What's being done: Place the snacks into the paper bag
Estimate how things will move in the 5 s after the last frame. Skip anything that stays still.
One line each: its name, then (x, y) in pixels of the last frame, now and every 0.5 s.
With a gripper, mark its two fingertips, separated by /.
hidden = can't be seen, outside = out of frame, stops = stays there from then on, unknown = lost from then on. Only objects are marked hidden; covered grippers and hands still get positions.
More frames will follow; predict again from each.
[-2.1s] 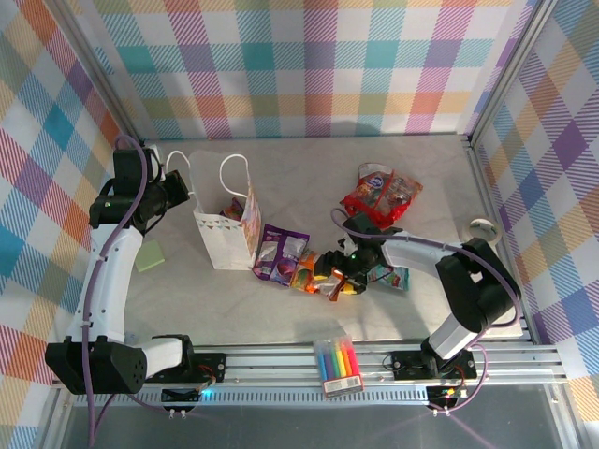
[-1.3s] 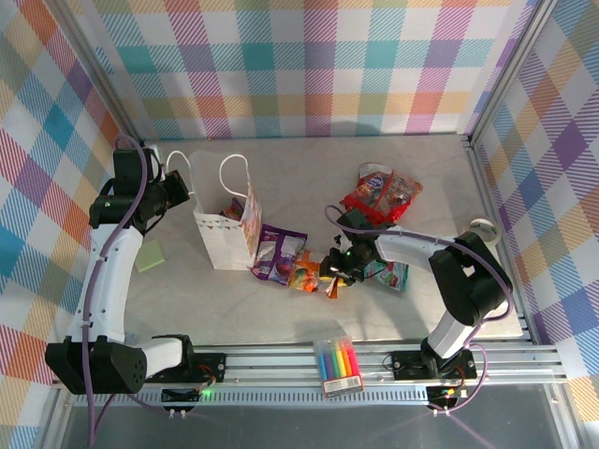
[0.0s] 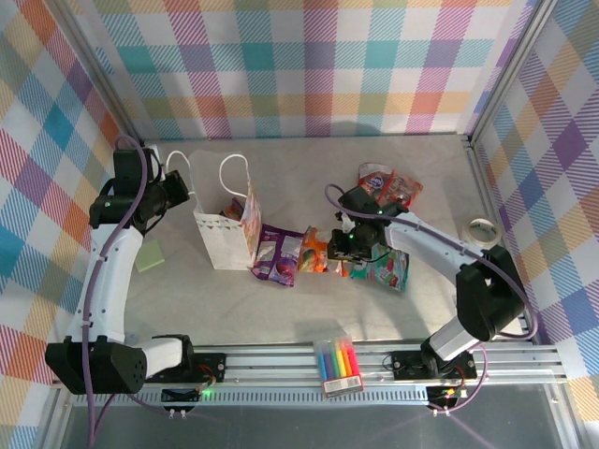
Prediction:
orange snack packet: (324, 254) (326, 233) (325, 207) (318, 175) (304, 149) (283, 131) (259, 122) (236, 119) (224, 126) (220, 129) (217, 139)
robot's right gripper: (330, 258)/(335, 259) (333, 240)/(338, 240) (334, 217)/(338, 217) (327, 190)/(332, 189) (317, 158)/(321, 157) (294, 142)/(298, 140) (268, 136)/(271, 134) (245, 130)/(248, 126) (235, 137)/(237, 133) (230, 137)/(232, 133) (226, 142)/(227, 138)

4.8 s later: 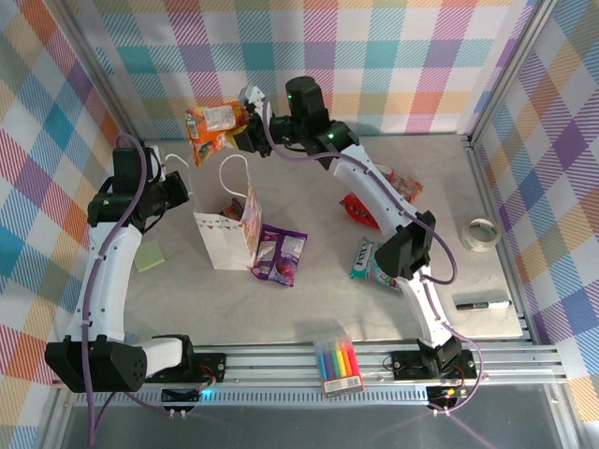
orange snack packet: (217, 130) (218, 148) (219, 162) (220, 169) (225, 187) (231, 208) stops
robot's right gripper: (227, 138)/(229, 134) (226, 153)/(226, 149) (231, 169)/(231, 163) (232, 174)/(232, 167) (232, 178)/(231, 165) (232, 171)/(233, 154) (239, 169)/(241, 150) (258, 186)/(262, 168) (285, 201)/(296, 186) (290, 225)/(304, 215) (293, 234)/(309, 230)

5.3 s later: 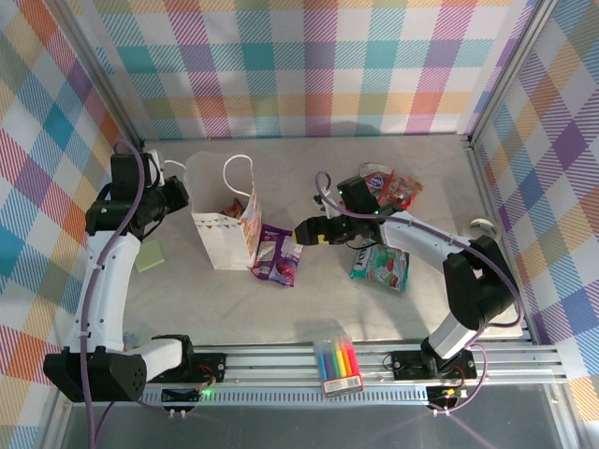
purple snack packet: (279, 254) (279, 254) (279, 254) (279, 254) (277, 254) (276, 254) (283, 252) (291, 249) stops
robot's right gripper: (295, 239)/(312, 238) (297, 249)/(316, 253) (289, 259)/(309, 265) (280, 259)/(300, 265) (275, 259)/(294, 264) (282, 262)/(291, 264) (290, 259)/(296, 260) (299, 247)/(306, 247) (303, 219)/(310, 218) (301, 237)/(320, 234) (297, 262)/(320, 260)

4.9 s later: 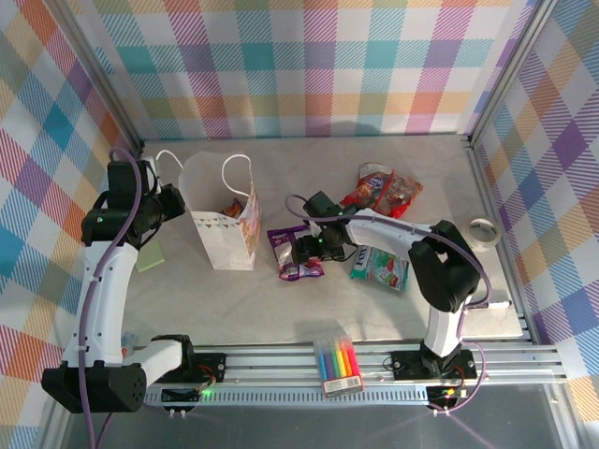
purple snack packet: (295, 253) (295, 253) (293, 250) (300, 246) (301, 230) (299, 187) (298, 166) (290, 148) (269, 126) (233, 118) (200, 133)
robot's left gripper: (171, 201)/(176, 199) (171, 201)/(176, 200) (171, 202)/(176, 200) (171, 202)/(175, 201) (171, 203)/(176, 201) (170, 204)/(176, 201) (171, 203)/(176, 201) (170, 202)/(176, 200) (166, 188)/(178, 183) (159, 189)/(172, 184) (158, 188)/(172, 182)
robot's right gripper: (299, 261)/(322, 258) (297, 265)/(318, 264) (302, 262)/(309, 262) (307, 258)/(311, 257) (310, 241)/(313, 240) (312, 200)/(316, 199) (309, 182)/(313, 180) (300, 165)/(304, 164) (286, 151)/(290, 150) (240, 134)/(243, 132) (213, 154)/(216, 153)

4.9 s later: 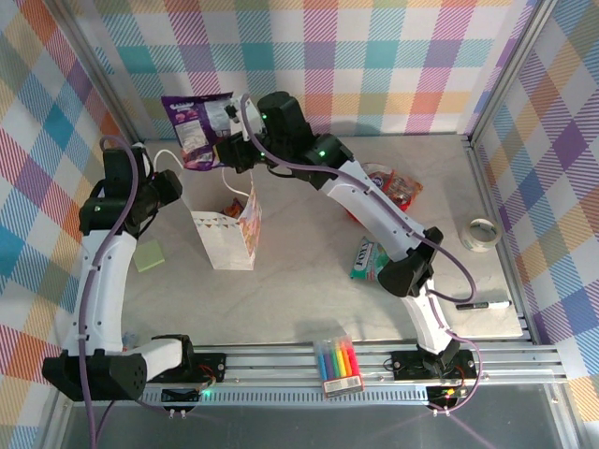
purple snack packet: (202, 130) (189, 144) (193, 152) (190, 147) (187, 147) (187, 150) (189, 155) (202, 170) (212, 183) (224, 199) (231, 204)
robot's right gripper: (215, 150)/(219, 148) (205, 162)/(207, 161) (206, 168)/(209, 166) (203, 165)/(206, 164) (195, 160)/(198, 157) (186, 175)/(189, 173) (200, 171)/(204, 170) (215, 183)/(218, 182) (229, 194)/(232, 193) (237, 193)/(243, 188) (239, 183)/(253, 172)

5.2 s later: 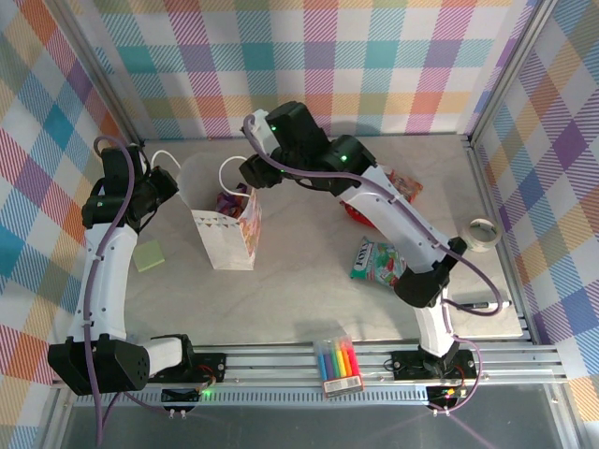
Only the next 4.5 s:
robot's left gripper: (163, 185)/(168, 182) (166, 185)/(172, 181) (169, 187)/(176, 182) (170, 188)/(177, 184) (170, 189)/(178, 185) (171, 191)/(180, 187) stops
robot's right gripper: (246, 170)/(261, 158) (299, 174)/(318, 166) (347, 190)/(373, 189) (373, 207)/(403, 218) (391, 219)/(419, 237) (396, 224)/(422, 245) (395, 246)/(420, 268) (389, 257)/(412, 280) (387, 260)/(409, 283) (387, 260)/(408, 282)

